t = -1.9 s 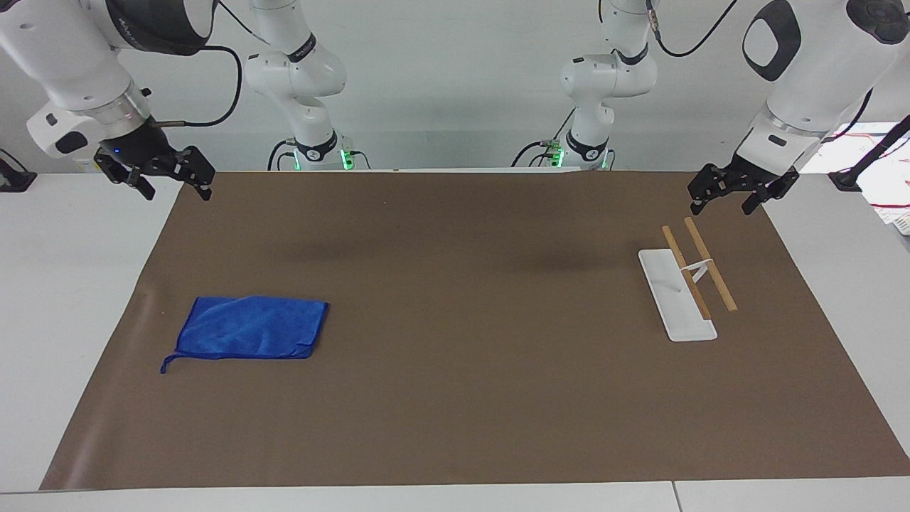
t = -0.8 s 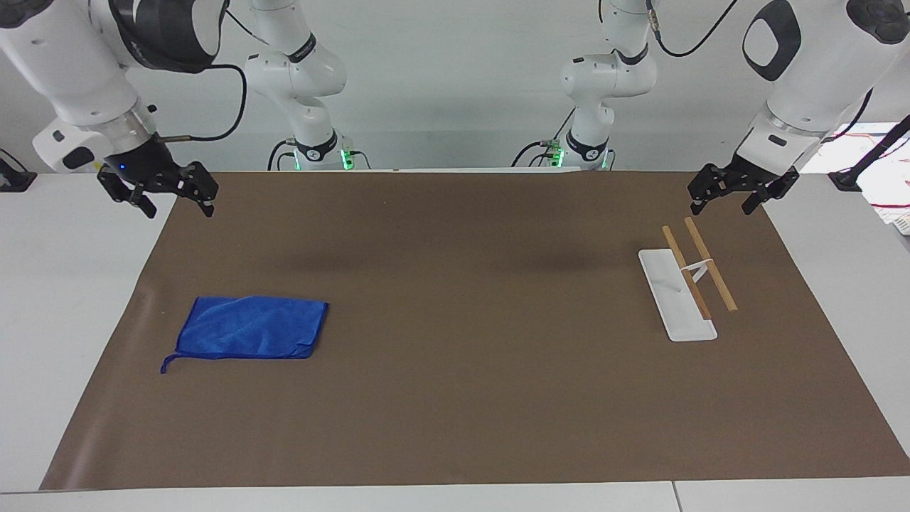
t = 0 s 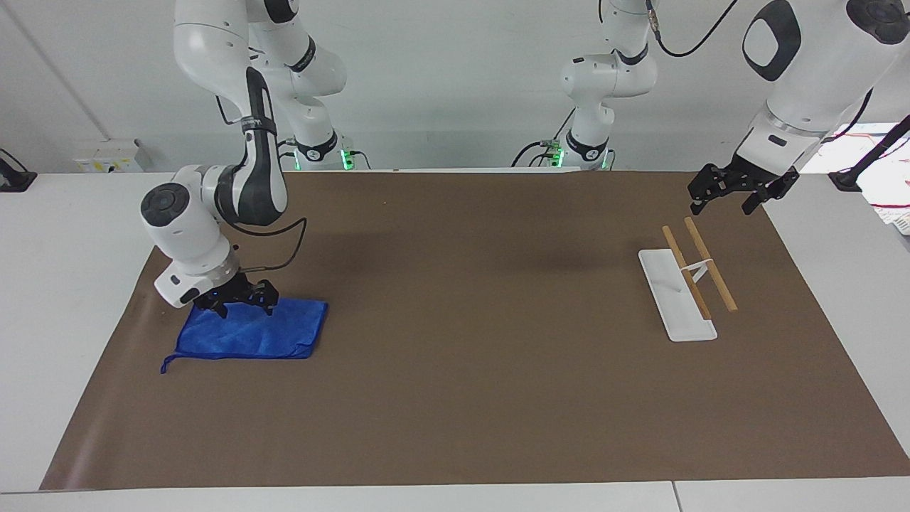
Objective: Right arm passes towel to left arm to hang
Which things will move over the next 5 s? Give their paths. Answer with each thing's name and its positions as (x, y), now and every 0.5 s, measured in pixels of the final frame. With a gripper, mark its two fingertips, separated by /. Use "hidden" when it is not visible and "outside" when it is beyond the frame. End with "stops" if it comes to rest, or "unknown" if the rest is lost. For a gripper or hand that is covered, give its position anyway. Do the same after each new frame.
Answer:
blue towel: (252, 327) (252, 327) (252, 327) (249, 330) (261, 324) (326, 280) (453, 262) (544, 246) (555, 242) stops
robot's left gripper: (697, 211)/(745, 210) (697, 211)/(745, 210) (697, 211)/(745, 210) (697, 211)/(745, 210) (697, 211)/(745, 210) (697, 211)/(745, 210) (699, 209)/(745, 206) (633, 230)/(662, 221) (597, 248)/(609, 231) (575, 263)/(583, 244) (568, 267)/(571, 262)
robot's right gripper: (226, 314)/(268, 311) (232, 322)/(273, 320) (235, 325)/(274, 323) (250, 326)/(260, 326) (249, 312)/(252, 312) (309, 270)/(311, 270) (435, 252)/(437, 253) (533, 232)/(534, 233) (548, 229)/(550, 230) stops

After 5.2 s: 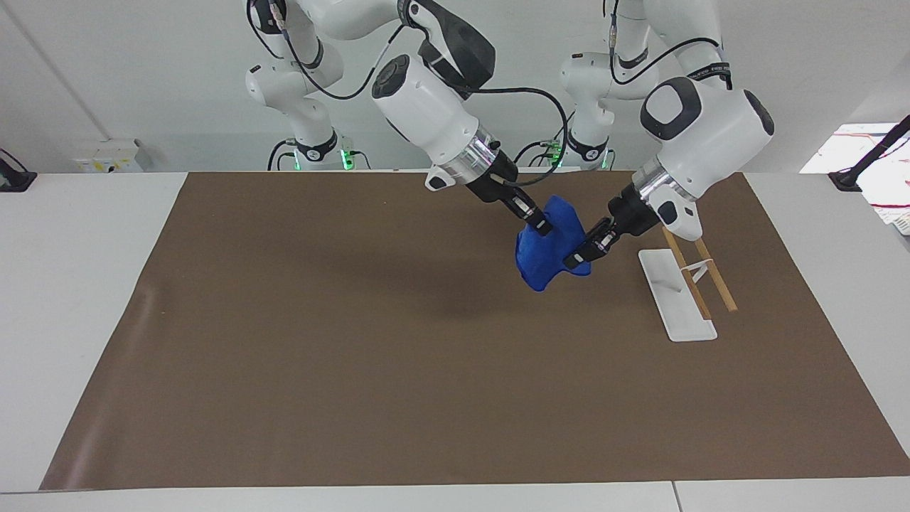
blue towel: (552, 245) (562, 255) (595, 284) (652, 280) (678, 280) (698, 277) (708, 275) (714, 273) (714, 272) (707, 277) (701, 282)
robot's left gripper: (569, 265)/(569, 264) (576, 266)/(576, 266) (611, 277)/(611, 276) (672, 271)/(672, 270) (711, 264)/(710, 264) (741, 255)/(740, 254) (766, 254)/(765, 254) (773, 254)/(773, 253) (773, 251)/(772, 251) (763, 255)/(761, 254) (793, 258)/(757, 241)
robot's right gripper: (544, 232)/(546, 234) (534, 233)/(544, 241) (417, 258)/(458, 266) (250, 260)/(297, 265) (180, 198)/(231, 202) (190, 203)/(241, 205) (191, 201)/(242, 204) (184, 197)/(233, 200) stops

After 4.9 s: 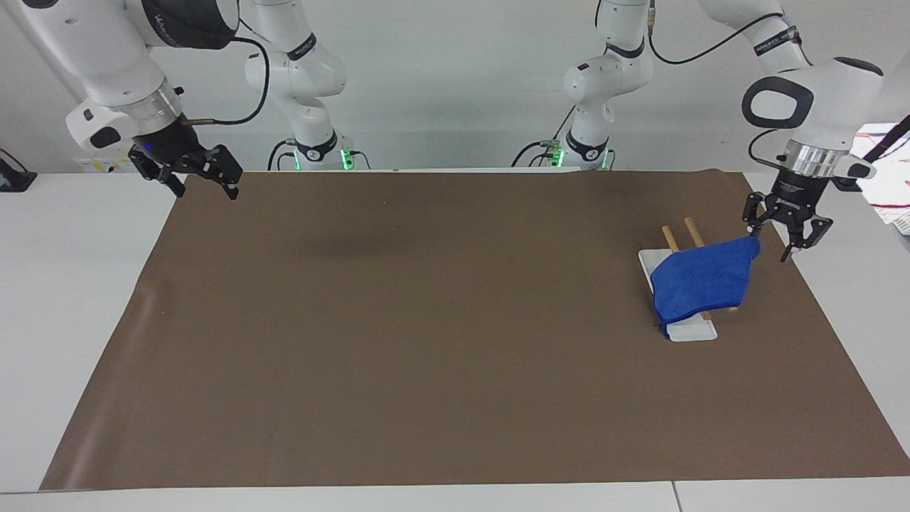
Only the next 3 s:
robot's left gripper: (784, 259)/(754, 245) (808, 250)/(781, 227) (773, 253)/(784, 232) (717, 246)/(756, 237) (691, 235)/(735, 231) (692, 224)/(736, 220) (695, 220)/(739, 216)

